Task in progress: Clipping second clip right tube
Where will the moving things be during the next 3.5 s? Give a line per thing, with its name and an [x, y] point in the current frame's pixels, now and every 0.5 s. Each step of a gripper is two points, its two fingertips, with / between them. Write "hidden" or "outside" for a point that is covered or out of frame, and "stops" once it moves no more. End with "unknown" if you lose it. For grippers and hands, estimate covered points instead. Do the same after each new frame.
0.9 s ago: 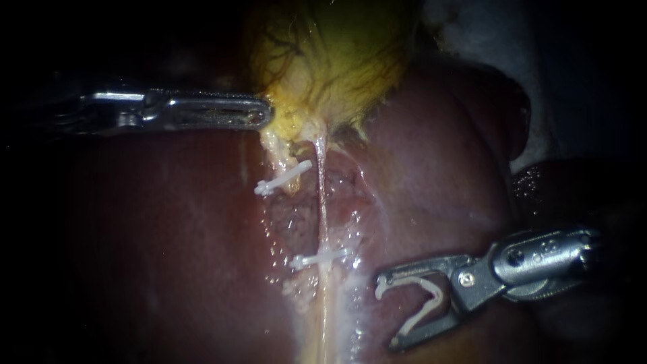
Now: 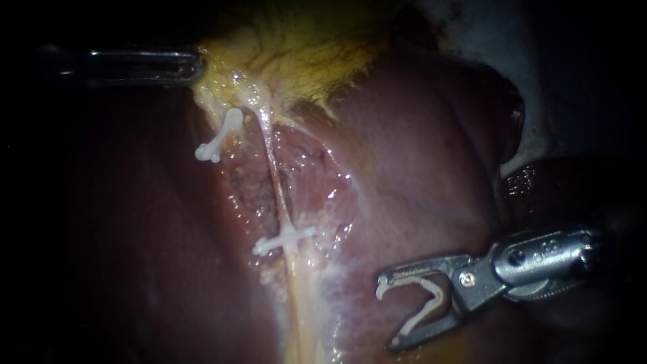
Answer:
white surgical clip: [413, 303] [381, 263] [349, 223] [322, 201] [302, 213] [287, 225] [277, 236] [267, 248]
closed white clip: [284, 241] [284, 241] [285, 241] [285, 242] [285, 245] [283, 250] [280, 256] [278, 263]
right gripper: [379, 280]/[393, 346] [349, 243]/[357, 305] [319, 205]/[320, 265] [296, 184]/[291, 240] [275, 199]/[268, 250] [259, 216]/[254, 258] [247, 235]/[247, 264] [236, 253]/[240, 270]

